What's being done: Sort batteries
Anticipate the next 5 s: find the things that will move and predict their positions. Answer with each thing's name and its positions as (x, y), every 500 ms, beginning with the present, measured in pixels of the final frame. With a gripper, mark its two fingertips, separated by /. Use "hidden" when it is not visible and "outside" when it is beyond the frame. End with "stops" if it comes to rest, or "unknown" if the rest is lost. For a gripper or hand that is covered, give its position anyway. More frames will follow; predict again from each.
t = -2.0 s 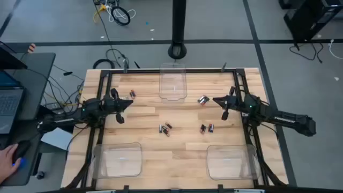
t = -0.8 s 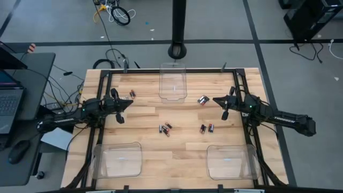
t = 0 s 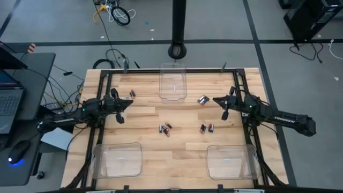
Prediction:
robot's right gripper: (213, 99)/(213, 98) (213, 99)/(213, 98) (217, 92)/(217, 91) (211, 94)/(212, 94) (207, 100)/(207, 100) (207, 103)/(207, 102) (204, 101)/(204, 101) (205, 101)/(205, 101) (208, 101)/(208, 100) (209, 108)/(211, 104) (208, 109)/(210, 105)

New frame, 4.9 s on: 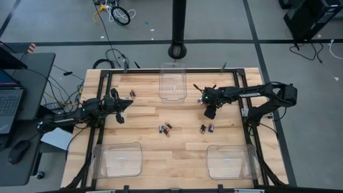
robot's right gripper: (208, 109)/(210, 105) (208, 109)/(209, 107) (209, 111)/(210, 109) (219, 142)/(220, 141) (229, 159)/(231, 159) (223, 162)/(225, 162) (225, 165)/(227, 165) (226, 165)/(229, 164) (231, 170)/(236, 168) (229, 173)/(232, 170) (217, 138)/(218, 138)

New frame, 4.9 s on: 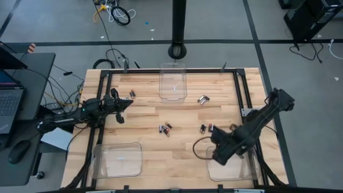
robot's left gripper: (133, 102)/(134, 102) (133, 102)/(134, 102) (132, 100)/(132, 100) (133, 98)/(133, 99) (130, 104)/(130, 104) (121, 103)/(122, 103) (120, 100)/(121, 101) (122, 97)/(122, 102) (122, 98)/(121, 102) (123, 98)/(122, 102) (123, 100)/(122, 104)
robot's right gripper: (222, 145)/(222, 145) (197, 129)/(197, 129) (186, 120)/(186, 120) (188, 108)/(188, 108) (189, 103)/(189, 103) (191, 104)/(191, 104) (191, 105)/(191, 104) (192, 106)/(192, 106) stops

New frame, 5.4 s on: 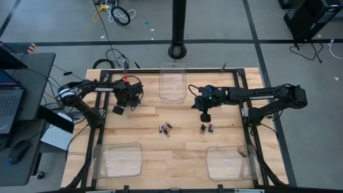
robot's left gripper: (124, 102)/(124, 104) (130, 101)/(129, 103) (129, 126)/(129, 128) (122, 155)/(122, 157) (119, 158)/(119, 159) (119, 158)/(119, 160) (120, 158)/(121, 162) (125, 159)/(125, 162) (138, 136)/(138, 136) (154, 125)/(154, 125) (159, 117)/(159, 117)
robot's right gripper: (192, 108)/(192, 108) (192, 108)/(192, 108) (190, 106)/(190, 106) (189, 102)/(189, 102) stops

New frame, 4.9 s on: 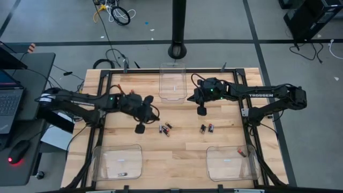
black and copper battery: (168, 125) (168, 125) (168, 125) (168, 125) (168, 125) (169, 124) (169, 122) (170, 107) (171, 92) hidden hidden
robot's left gripper: (160, 119)/(160, 119) (160, 114)/(159, 114) (159, 110)/(159, 110) (163, 107)/(163, 107) (163, 104)/(163, 104) (163, 104)/(163, 104) (163, 104)/(163, 105) (162, 100)/(162, 100) stops
robot's right gripper: (187, 100)/(187, 100) (185, 103)/(185, 102) (181, 112)/(181, 110) (175, 121)/(176, 117) (170, 124)/(172, 119) (169, 127)/(171, 122) (172, 122)/(172, 121) (175, 117)/(176, 115) (171, 86)/(172, 84) (172, 81)/(173, 79) (174, 84)/(175, 82)

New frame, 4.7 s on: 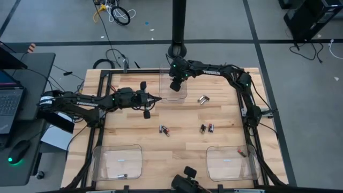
clear plastic container: (174, 83) (181, 86) (181, 86) (181, 86) (181, 86) (181, 86) (184, 85) stops
robot's right gripper: (174, 82)/(175, 81) (174, 83)/(175, 82) (175, 84)/(177, 81) (177, 80)/(177, 79) (190, 81)/(190, 81) (188, 79)/(188, 79) (190, 75)/(190, 74) (179, 76)/(179, 76) (169, 80)/(169, 80) (166, 84)/(166, 84) (185, 86)/(185, 86)

